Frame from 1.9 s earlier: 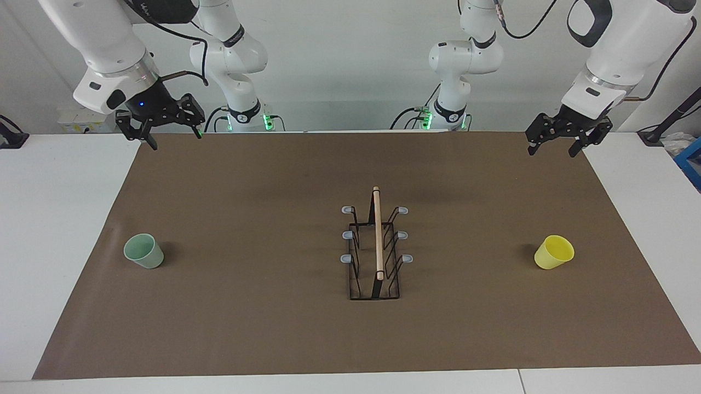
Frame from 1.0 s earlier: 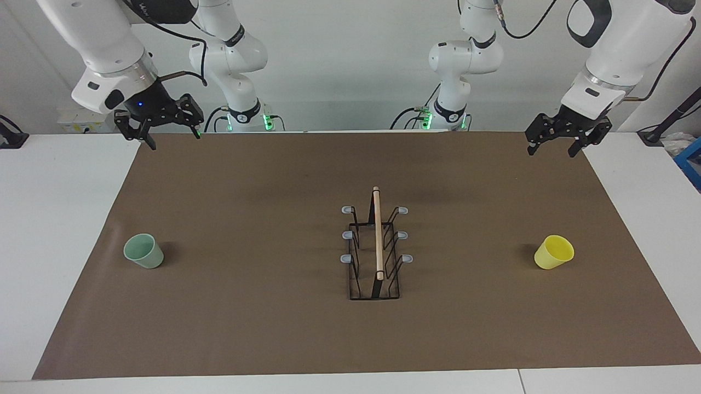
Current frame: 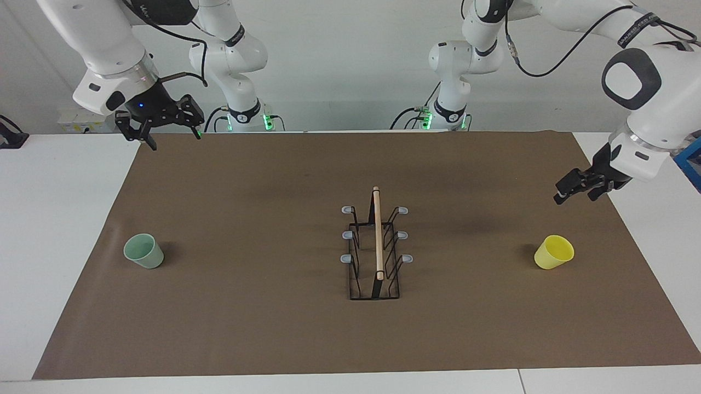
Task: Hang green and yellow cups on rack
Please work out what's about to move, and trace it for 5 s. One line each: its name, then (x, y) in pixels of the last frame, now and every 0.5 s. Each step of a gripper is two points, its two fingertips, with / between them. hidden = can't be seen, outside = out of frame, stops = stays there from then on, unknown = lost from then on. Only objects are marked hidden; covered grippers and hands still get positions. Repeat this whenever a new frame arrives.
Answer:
yellow cup: (553, 252) (553, 252) (553, 252) (553, 252) (553, 252) (553, 252) (552, 252) (554, 253) (562, 253) (570, 253) (565, 245)
robot's left gripper: (560, 202)/(591, 198) (569, 240)/(587, 224) (584, 270)/(586, 246) (600, 278)/(584, 250) (581, 268)/(562, 241) (567, 262)/(544, 237) (559, 271)/(534, 248) (551, 270)/(532, 252) (571, 275)/(551, 258) (577, 275)/(556, 258) (573, 264)/(555, 247)
robot's right gripper: (156, 146)/(197, 137) (160, 155)/(200, 145) (175, 182)/(213, 172) (184, 204)/(220, 193) (175, 222)/(202, 202) (177, 226)/(193, 202) (177, 243)/(179, 216) (175, 256)/(176, 230) (162, 263)/(159, 239) (147, 268)/(141, 244) (144, 268)/(139, 249)

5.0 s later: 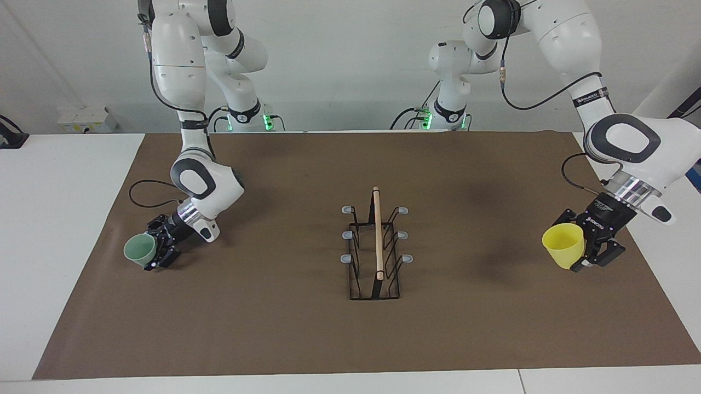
green cup: (143, 251) (140, 249) (143, 241) (145, 223) (154, 208) (165, 192) (183, 167) (217, 162) (295, 171) (317, 177) (343, 199)
yellow cup: (565, 245) (541, 234) (505, 222) (467, 216) (433, 217) (420, 222) (414, 224) (412, 218) (402, 209) (401, 208) (399, 219)
robot's left gripper: (573, 263)/(555, 247) (553, 260)/(547, 244) (511, 247)/(518, 236) (467, 235)/(481, 230) (423, 230)/(440, 226) (413, 241)/(431, 240) (406, 240)/(424, 239) (401, 230)/(419, 226) (397, 222)/(416, 218) (394, 219)/(419, 213) (402, 214)/(432, 209)
robot's right gripper: (144, 268)/(139, 250) (142, 268)/(138, 251) (147, 264)/(146, 247) (145, 239)/(151, 218) (158, 224)/(169, 203) (164, 205)/(175, 185) (187, 178)/(199, 157) (241, 175)/(252, 153) (303, 182)/(315, 160) (339, 192)/(352, 172) (349, 208)/(360, 189)

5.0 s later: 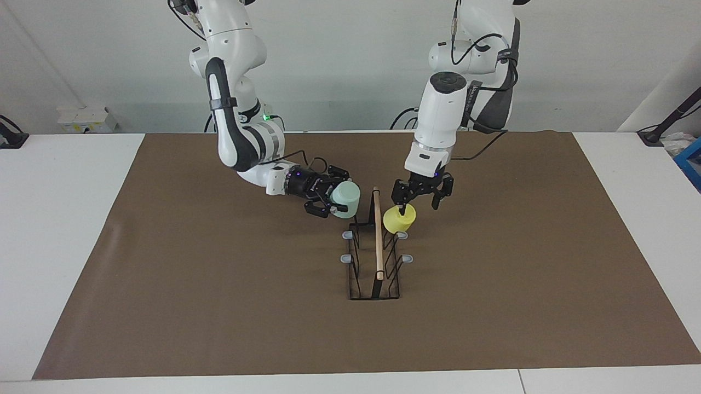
green cup: (344, 199) (345, 206) (351, 217) stops
robot's left gripper: (403, 214)/(433, 209) (448, 208)/(483, 205) (504, 192)/(543, 195) (523, 167)/(564, 170) (522, 157)/(562, 161) (520, 154)/(560, 158) (517, 153)/(557, 158) stops
robot's right gripper: (349, 209)/(360, 189) (349, 216)/(360, 198) (345, 221)/(360, 197) (339, 231)/(355, 207) (337, 230)/(351, 207) (287, 237)/(298, 214) (248, 233)/(258, 207) (221, 221)/(229, 191) (184, 195)/(202, 166) (159, 184)/(189, 162) (162, 176)/(199, 164)

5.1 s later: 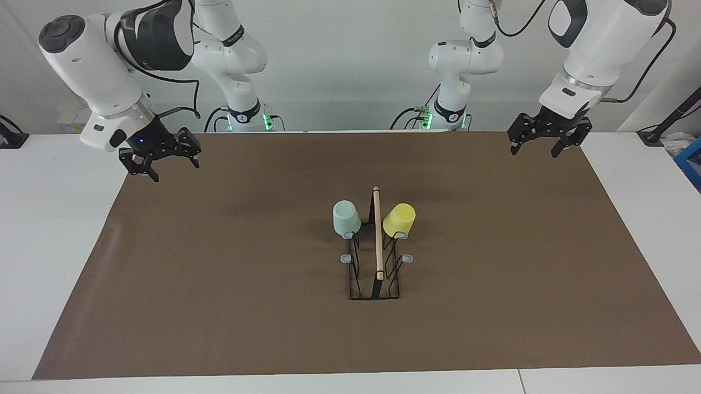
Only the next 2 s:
robot's right gripper: (158, 179)/(195, 166) (157, 158)/(197, 149) (148, 152)/(190, 148) (153, 153)/(194, 148) (154, 157)/(194, 152)

